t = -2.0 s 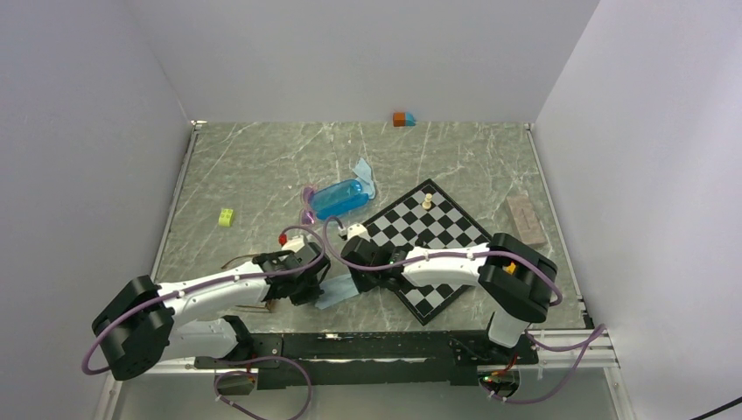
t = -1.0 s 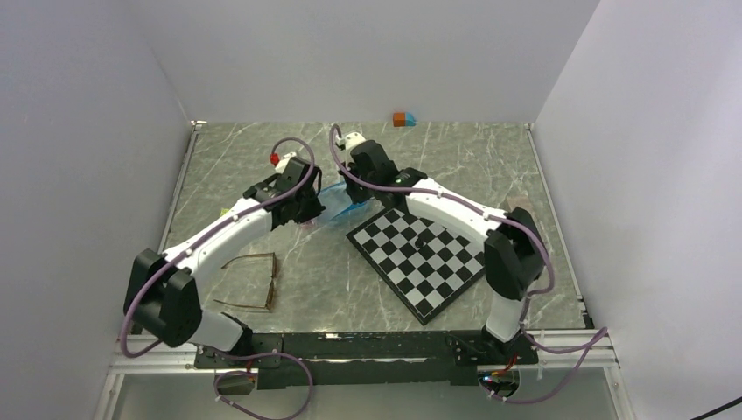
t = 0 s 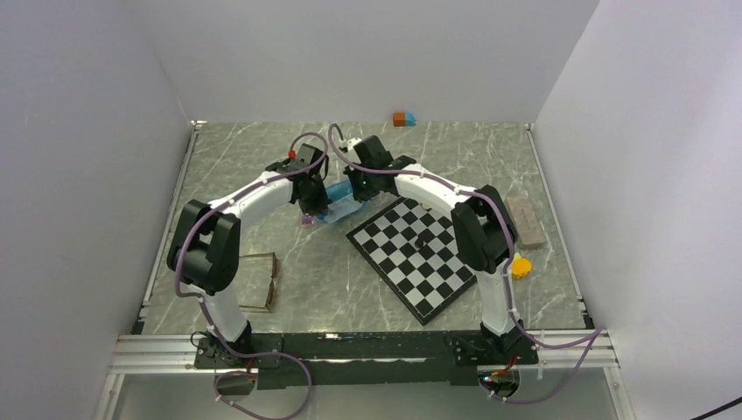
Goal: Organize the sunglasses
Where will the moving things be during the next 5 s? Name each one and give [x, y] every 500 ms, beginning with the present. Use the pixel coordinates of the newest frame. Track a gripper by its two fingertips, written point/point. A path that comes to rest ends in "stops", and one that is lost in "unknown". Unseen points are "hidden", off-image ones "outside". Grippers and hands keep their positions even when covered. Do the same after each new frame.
robot's left gripper: [326, 213]/[326, 213] [327, 214]/[327, 214] [327, 214]/[327, 214] [327, 211]/[327, 211] [326, 211]/[326, 211] [324, 213]/[330, 211] [317, 209]/[332, 203] [318, 214]/[332, 208] [319, 218]/[333, 213] [290, 206]/[311, 197] [300, 208]/[311, 204]
robot's right gripper: [356, 198]/[356, 198] [359, 201]/[359, 201] [360, 197]/[360, 197] [359, 198]/[359, 198] [359, 197]/[360, 197] [358, 196]/[367, 192] [359, 190]/[372, 185] [364, 193]/[376, 189] [364, 193]/[378, 189] [376, 173]/[406, 169] [389, 191]/[419, 188]

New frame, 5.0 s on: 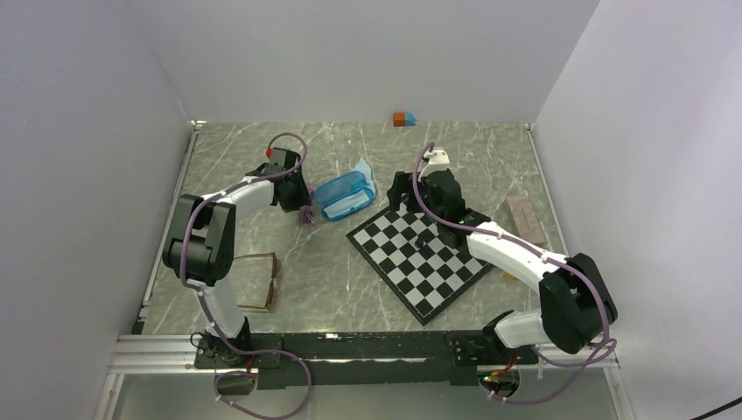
pink sunglasses: [308, 207] [296, 206] [335, 172] [351, 184] [350, 197] [349, 201] stops
robot's left gripper: [300, 207]/[310, 203] [299, 202]/[299, 202] [326, 171]/[326, 171] [352, 181]/[352, 181] [352, 193]/[352, 193] [348, 202]/[349, 202] [351, 200]/[352, 201] [347, 195]/[355, 205] [323, 148]/[346, 159] [312, 170]/[322, 170] [325, 185]/[330, 185]
robot's right gripper: [389, 191]/[419, 189] [389, 192]/[419, 189] [394, 197]/[424, 194] [406, 196]/[438, 194] [407, 199]/[439, 197] [406, 200]/[438, 198] [406, 200]/[438, 198] [404, 202]/[436, 199] [389, 203]/[418, 201] [365, 202]/[377, 202] [359, 210]/[367, 209]

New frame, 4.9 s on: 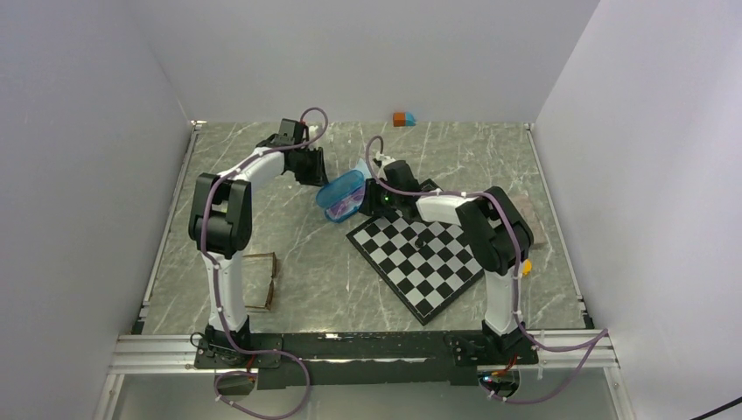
robot's left gripper: [324, 185]/[329, 185] [332, 195]/[335, 195] [320, 194]/[326, 194] [329, 188]/[333, 188] [340, 192]/[344, 192] [344, 196]/[348, 196] stops
robot's right gripper: [360, 210]/[368, 209] [357, 212]/[362, 210] [356, 212]/[362, 211] [356, 212]/[361, 211] [356, 212]/[361, 211] [356, 212]/[362, 211] [356, 202]/[377, 203] stops

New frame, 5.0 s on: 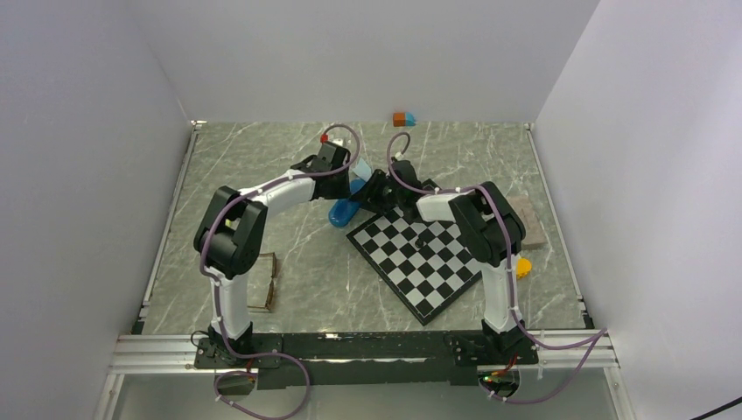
brown glasses case with green lining: [525, 222] [525, 222] [525, 222] [525, 222] [525, 222] [525, 222] [525, 222] [525, 221] [512, 216] [415, 189] [380, 227]
robot's left gripper: [342, 198]/[349, 198] [339, 212]/[351, 212] [306, 201]/[336, 198] [228, 231]/[256, 209] [231, 253]/[257, 229] [243, 241]/[269, 222] [247, 238]/[273, 220] [253, 235]/[279, 219] [259, 231]/[285, 218] [336, 214]/[353, 222] [357, 207]/[371, 223]
robot's right gripper: [351, 200]/[359, 206] [351, 197]/[357, 201] [351, 184]/[373, 190] [399, 177]/[429, 181] [469, 188]/[497, 206] [528, 225]/[546, 252] [519, 212]/[547, 229] [506, 216]/[538, 218] [499, 208]/[520, 208] [402, 185]/[415, 178] [370, 226]/[372, 214]

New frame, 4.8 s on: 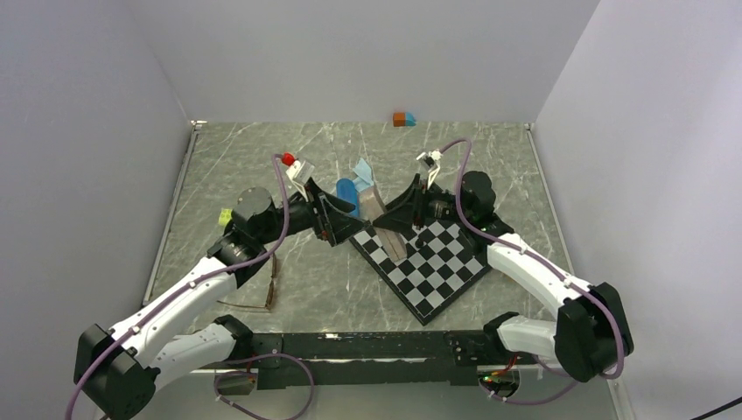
brown glasses case with green lining: [384, 224] [373, 234] [371, 234] [371, 234] [371, 237] [372, 241] [374, 248] [373, 247] [369, 243] [347, 249] [334, 277]
robot's left gripper: [355, 207]/[369, 222] [359, 204]/[372, 220] [361, 209]/[369, 222] [361, 208]/[369, 222] [361, 209]/[368, 223] [361, 214]/[366, 233] [355, 227]/[354, 253] [343, 227]/[349, 245] [346, 233]/[347, 235] [327, 248]/[329, 249] [313, 282]/[315, 282]
robot's right gripper: [374, 220]/[379, 211] [364, 233]/[365, 221] [364, 233]/[364, 221] [364, 234]/[363, 221] [365, 238]/[363, 223] [369, 245]/[365, 229] [373, 251]/[366, 233] [371, 254]/[365, 234] [360, 244]/[361, 226] [354, 231]/[364, 211] [376, 219]/[398, 200]

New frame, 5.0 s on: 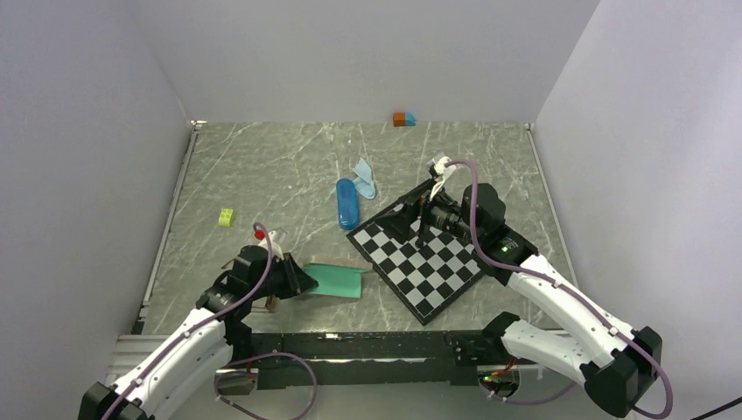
brown glasses case with green lining: [334, 277] [324, 259] [328, 252] [325, 238] [310, 241] [310, 241] [312, 247] stops
brown sunglasses: [253, 282] [253, 282] [253, 282] [252, 281] [239, 284] stops
robot's left gripper: [313, 283]/[316, 282] [302, 269]/[305, 268] [304, 261]/[308, 260] [303, 248]/[307, 246] [279, 260]/[294, 252] [271, 264]/[289, 256] [274, 270]/[294, 264] [271, 248]/[304, 239] [269, 237]/[301, 232] [270, 242]/[301, 236] [272, 247]/[303, 240]
robot's right gripper: [376, 219]/[398, 199] [376, 222]/[398, 203] [375, 224]/[396, 205] [377, 226]/[398, 205] [376, 227]/[397, 206] [376, 226]/[397, 206] [377, 227]/[398, 207] [375, 209]/[401, 198] [356, 178]/[385, 173] [371, 185]/[372, 185] [372, 182]/[372, 182]

